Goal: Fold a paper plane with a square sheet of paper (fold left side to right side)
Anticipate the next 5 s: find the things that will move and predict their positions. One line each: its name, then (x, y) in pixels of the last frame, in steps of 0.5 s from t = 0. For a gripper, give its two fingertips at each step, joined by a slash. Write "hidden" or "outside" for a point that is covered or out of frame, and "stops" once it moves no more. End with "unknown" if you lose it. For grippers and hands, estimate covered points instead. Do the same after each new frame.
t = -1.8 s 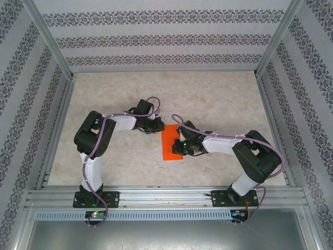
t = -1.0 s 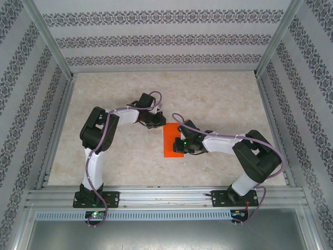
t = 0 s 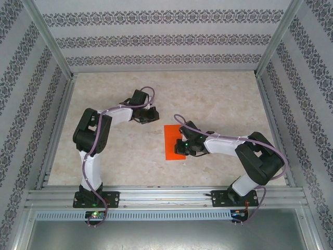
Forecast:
robot's left gripper: (158, 119)/(159, 118) (166, 135)/(167, 134) (168, 138)/(169, 138) (167, 139)/(168, 139) (167, 139)/(167, 139) (167, 139)/(167, 139) (166, 139)/(167, 139) (166, 139)/(167, 139) (166, 139)/(167, 139) (165, 139)/(168, 139) (160, 128)/(165, 128)
robot's right gripper: (176, 151)/(176, 151) (177, 152)/(177, 152) (176, 152)/(176, 152) (177, 142)/(183, 144) (182, 155)/(188, 158) (180, 157)/(186, 159) (177, 153)/(182, 155) (177, 149)/(182, 152) (177, 143)/(181, 145) stops

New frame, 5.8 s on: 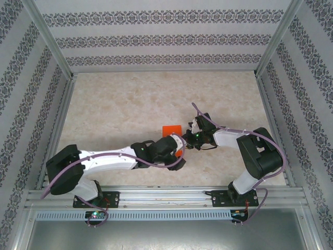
robot's left gripper: (174, 152)/(183, 161) (174, 151)/(183, 161) (175, 153)/(178, 156) (177, 155)/(177, 155) (174, 154)/(174, 154) (173, 153)/(174, 153) (175, 152)/(175, 152) (174, 152)/(174, 152) (172, 152)/(172, 152) (172, 153)/(172, 153) (170, 151)/(170, 151)
robot's right gripper: (179, 144)/(179, 144) (178, 144)/(178, 144) (178, 144)/(178, 144) (179, 134)/(182, 136) (194, 131)/(199, 133) (194, 148)/(194, 148) (185, 154)/(185, 154) (180, 157)/(180, 157) stops

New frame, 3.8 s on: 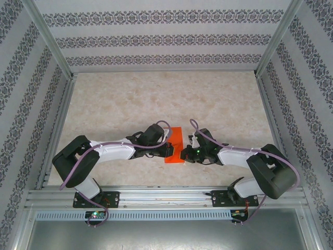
robot's left gripper: (173, 152)/(173, 152) (172, 153)/(172, 153) (171, 151)/(171, 152) (169, 150)/(169, 150) stops

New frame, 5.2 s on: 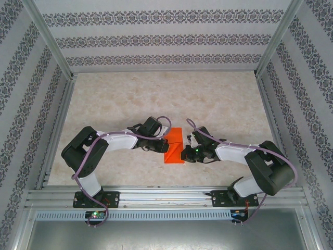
robot's right gripper: (181, 159)/(181, 159) (181, 159)/(181, 159) (181, 159)/(181, 159) (181, 159)/(181, 159) (180, 154)/(180, 154) (172, 146)/(172, 146) (171, 149)/(171, 149) (172, 150)/(172, 150) stops

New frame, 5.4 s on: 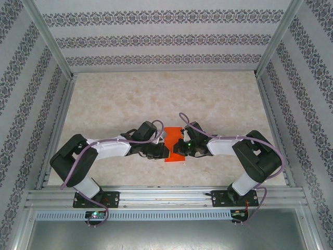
robot's left gripper: (168, 157)/(170, 157) (170, 158)/(171, 158) (169, 160)/(170, 160) (169, 160)/(170, 160) (170, 160)/(170, 160) (170, 160)/(170, 160) (169, 160)/(170, 160) (170, 160)/(170, 160) (170, 160)/(170, 160) (170, 160)/(170, 160) (174, 153)/(174, 153)
robot's right gripper: (173, 152)/(173, 152) (173, 152)/(173, 152) (173, 152)/(173, 152) (174, 152)/(174, 152) (172, 151)/(172, 151) (172, 153)/(172, 153) (176, 149)/(176, 149) (182, 144)/(182, 144) (183, 138)/(183, 138) (178, 146)/(178, 146) (179, 146)/(179, 146)

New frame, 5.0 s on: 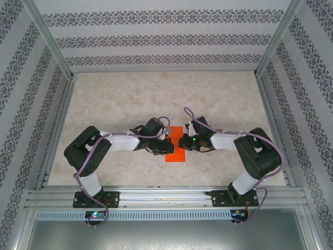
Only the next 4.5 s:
robot's left gripper: (174, 153)/(175, 153) (175, 154)/(175, 154) (173, 155)/(173, 155) (170, 158)/(170, 158) (166, 160)/(167, 160) (163, 162)/(164, 162) (160, 148)/(166, 148) (165, 147)/(169, 147) (168, 146)/(169, 146) (166, 143)/(167, 143)
robot's right gripper: (179, 146)/(179, 146) (179, 146)/(179, 146) (179, 146)/(179, 146) (179, 146)/(179, 146) (179, 146)/(179, 146) (179, 146)/(179, 146) (179, 132)/(189, 135) (184, 139)/(197, 143) (184, 141)/(193, 144) (175, 140)/(182, 143)

